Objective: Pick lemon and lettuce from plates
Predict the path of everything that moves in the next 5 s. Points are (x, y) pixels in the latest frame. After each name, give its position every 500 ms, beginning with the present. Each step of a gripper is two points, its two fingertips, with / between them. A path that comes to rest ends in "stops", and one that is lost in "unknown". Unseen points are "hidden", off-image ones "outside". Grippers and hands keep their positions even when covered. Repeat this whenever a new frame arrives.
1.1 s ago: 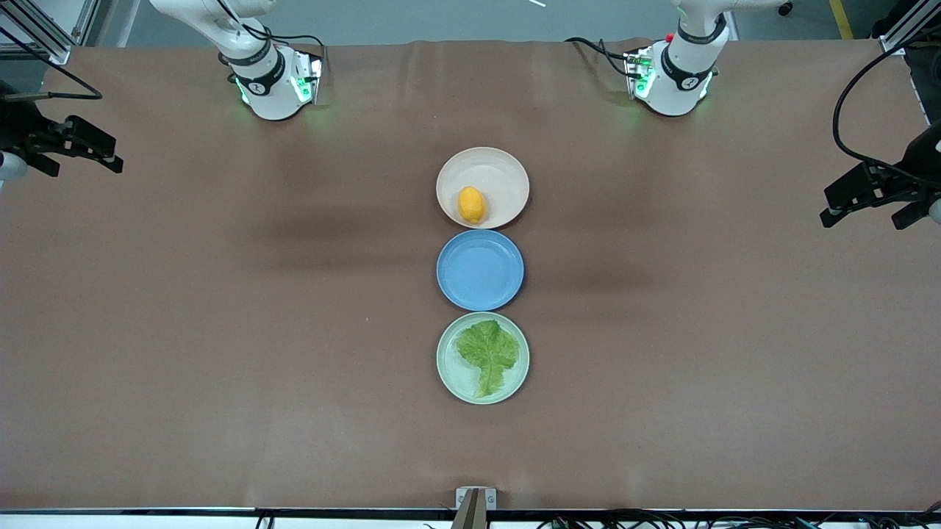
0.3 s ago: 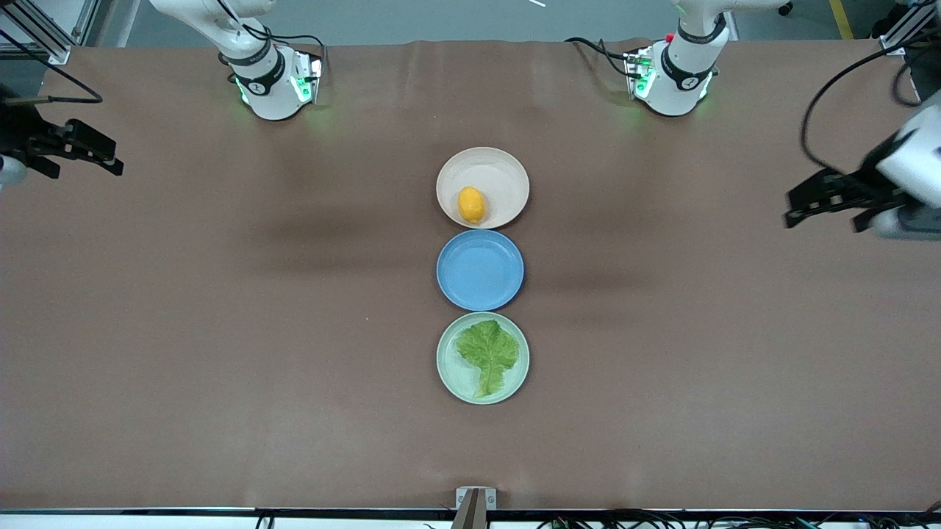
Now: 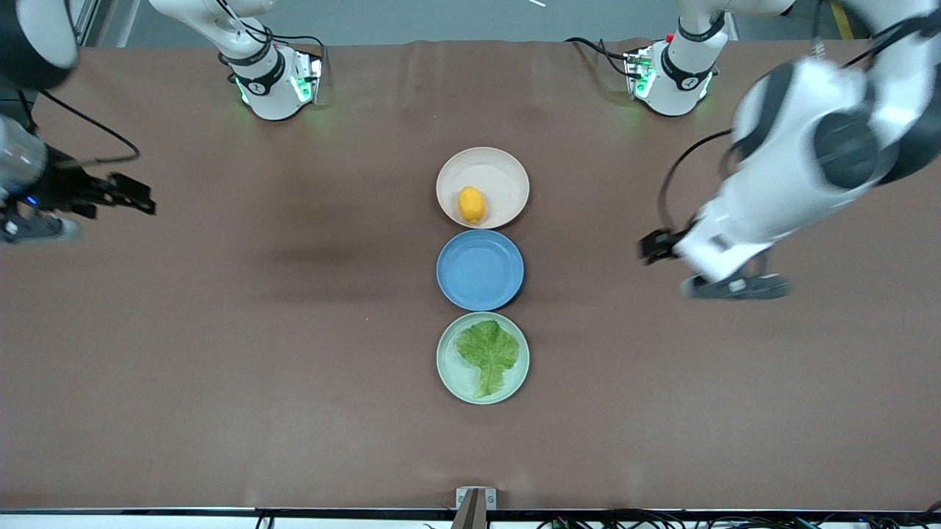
robot's left gripper: (649, 261)/(702, 261) (529, 325)/(571, 315) (490, 361)/(522, 342) (486, 365)/(513, 343) (484, 363)/(510, 340) (487, 358)/(513, 334) (489, 362)/(515, 339) (487, 366)/(513, 343) (491, 363)/(507, 349) (497, 358)/(499, 356) (494, 364)/(494, 363)
robot's right gripper: (99, 214)/(153, 210) (228, 245)/(276, 243) (367, 235)/(412, 236) (414, 232)/(454, 232) (440, 219)/(477, 218) (449, 208)/(486, 209) (454, 200)/(490, 201) (457, 201)/(492, 202) (462, 203)/(488, 203) (460, 206)/(486, 207) (447, 211)/(475, 213)

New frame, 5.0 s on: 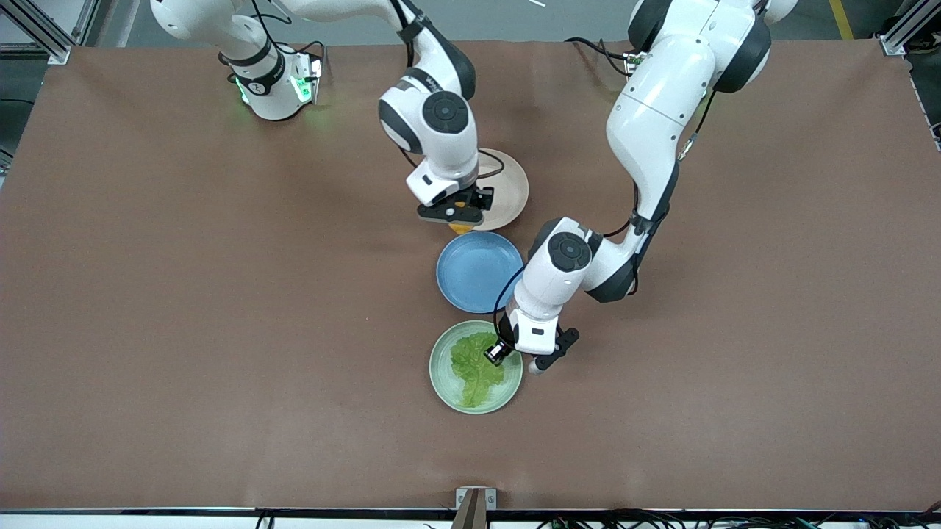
yellow lemon: (462, 217) (372, 257) (279, 287) (249, 297) (218, 308) (207, 313) stops
green lettuce leaf: (478, 367) (498, 354) (600, 301) (631, 298) (662, 295) (674, 295) stops
robot's left gripper: (494, 364)/(494, 363) (512, 353)/(512, 353) (615, 306)/(616, 305) (688, 286)/(689, 285) (701, 296)/(702, 296) (694, 305)/(697, 305) (696, 293)/(728, 292) (742, 257)/(792, 255) (796, 210)/(856, 206) (820, 209)/(883, 205) (829, 194)/(894, 193)
robot's right gripper: (447, 211)/(475, 213) (359, 248)/(389, 250) (267, 277)/(297, 278) (202, 302)/(231, 300) (192, 311)/(220, 308) (196, 311)/(223, 308) (194, 312)/(225, 309) (179, 304)/(218, 302) (132, 251)/(177, 250) (90, 245)/(141, 245) (93, 245)/(144, 245)

